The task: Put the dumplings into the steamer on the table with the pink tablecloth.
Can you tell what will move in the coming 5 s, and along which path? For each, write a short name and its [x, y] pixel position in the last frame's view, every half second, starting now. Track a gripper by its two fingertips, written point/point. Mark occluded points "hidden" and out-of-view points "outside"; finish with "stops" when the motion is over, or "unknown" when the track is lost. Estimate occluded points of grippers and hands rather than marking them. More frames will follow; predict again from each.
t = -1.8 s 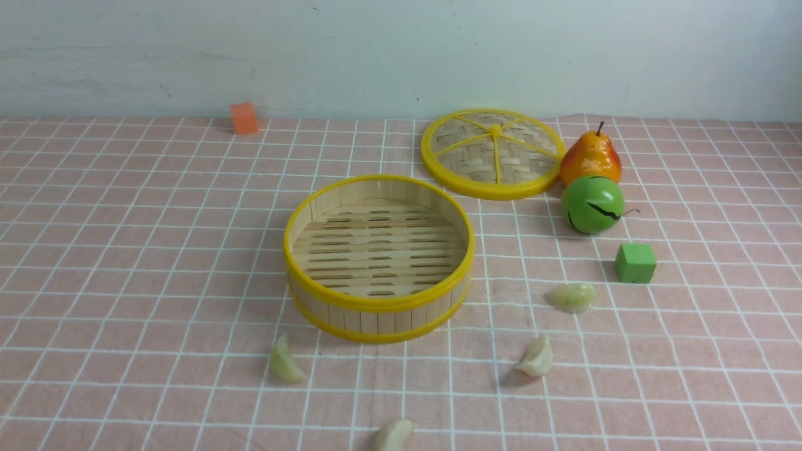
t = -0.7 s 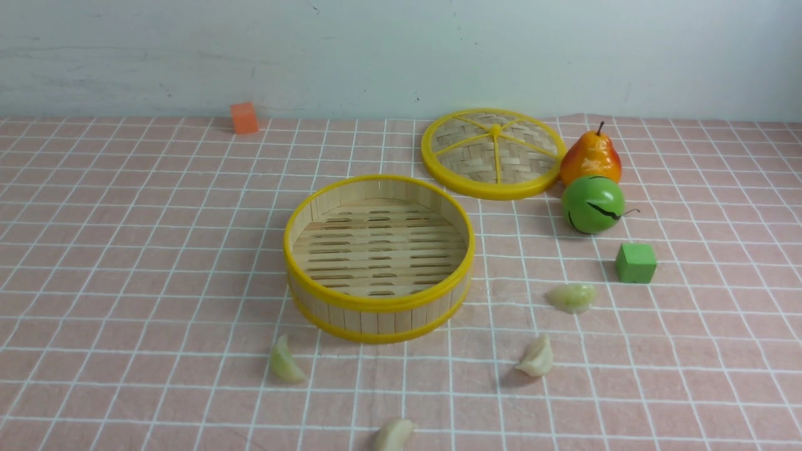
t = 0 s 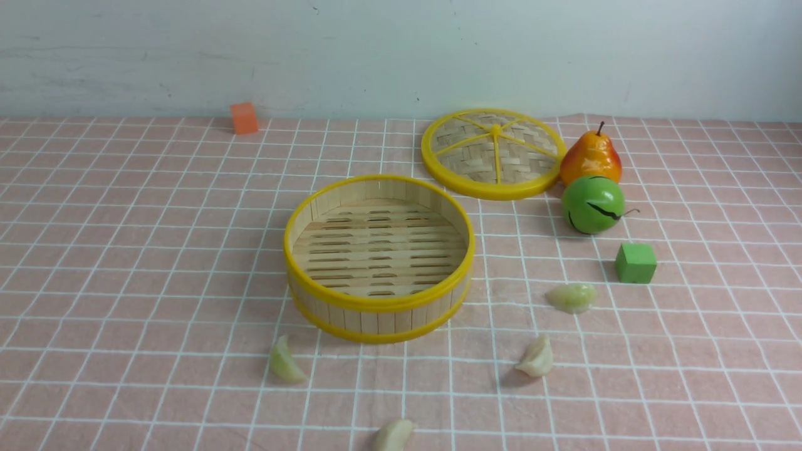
pale green crescent dumpling: [286, 362] [286, 362] [286, 362] [286, 362] [286, 362] [286, 362] [286, 362] [308, 276] [341, 201] [387, 244] [388, 247]
robot's left gripper: outside outside outside [18, 383]/[18, 383] [108, 353]/[108, 353] [233, 322]/[282, 319] [270, 367]/[327, 358] [276, 358]/[297, 358] [347, 195]/[367, 197] [381, 242]/[405, 246] [360, 198]/[413, 206]
robot's right gripper: outside outside outside outside [718, 357]/[718, 357] [599, 441]/[599, 439] [626, 450]/[627, 448] outside/[628, 450] outside outside outside

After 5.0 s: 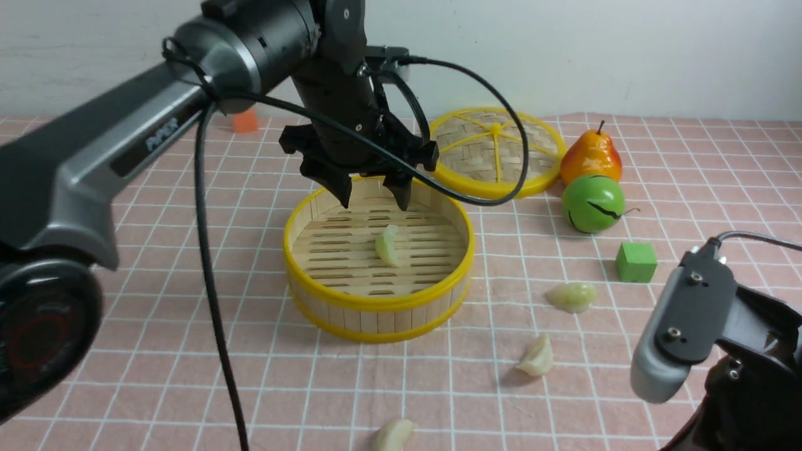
slim white dumpling: [393, 436] [393, 436] [380, 429] [355, 341] [332, 232] [329, 253] stops
robot's left gripper: [360, 198]/[413, 206] [349, 368]/[404, 395] [372, 431]/[410, 444] [370, 314]/[394, 326] [327, 219]/[349, 221] [324, 243]/[349, 246] [290, 110]/[328, 112] [296, 80]/[317, 80] outside [104, 233]/[104, 233] [67, 290]/[67, 290]
robot's right gripper: outside [702, 424]/[706, 416] [699, 420]/[705, 410] [699, 421]/[706, 409] [683, 429]/[692, 418] [638, 413]/[651, 403] [525, 358]/[572, 333] [537, 342]/[591, 336] [510, 370]/[558, 370] [534, 374]/[561, 370] [532, 304]/[558, 295]

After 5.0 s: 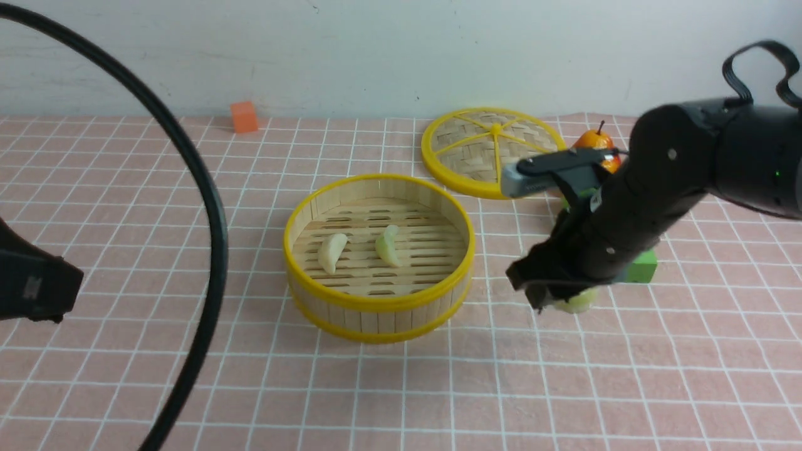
plump pale green dumpling: [571, 297] [571, 297] [571, 297] [571, 297] [572, 297] [573, 294] [576, 280] [540, 268] [477, 258] [427, 249] [426, 248]
robot's left gripper: [67, 290]/[67, 290] [74, 282]/[74, 282] [65, 282]/[65, 282] [64, 280]/[64, 280] [63, 280]/[65, 281] [63, 280]/[65, 280] [63, 278]/[66, 279] [62, 278]/[67, 279] [68, 281]/[75, 283] outside/[8, 371] outside
robot's right gripper: [532, 304]/[558, 295] [389, 253]/[412, 243] [361, 291]/[389, 277] [433, 206]/[477, 181] [580, 286]/[615, 263] [558, 308]/[579, 279] [576, 308]/[587, 292] [437, 201]/[454, 189] [411, 243]/[429, 235] [412, 203]/[454, 184] outside

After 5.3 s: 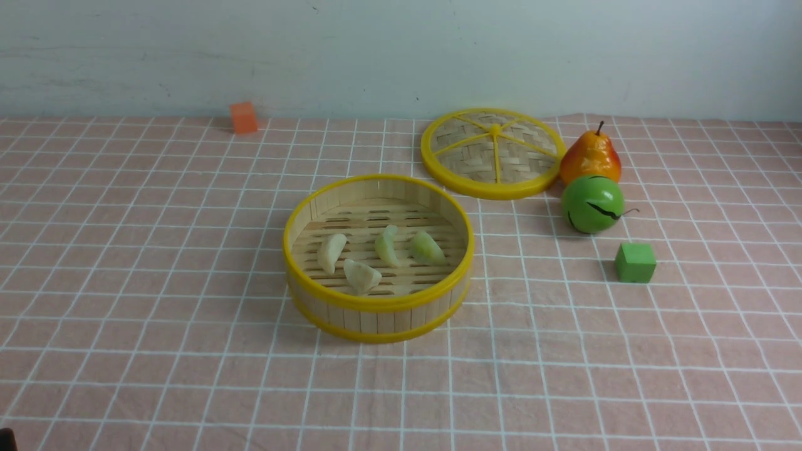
robot's left gripper: outside/[6, 447] outside outside outside outside outside outside outside [29, 433]/[31, 433] outside outside

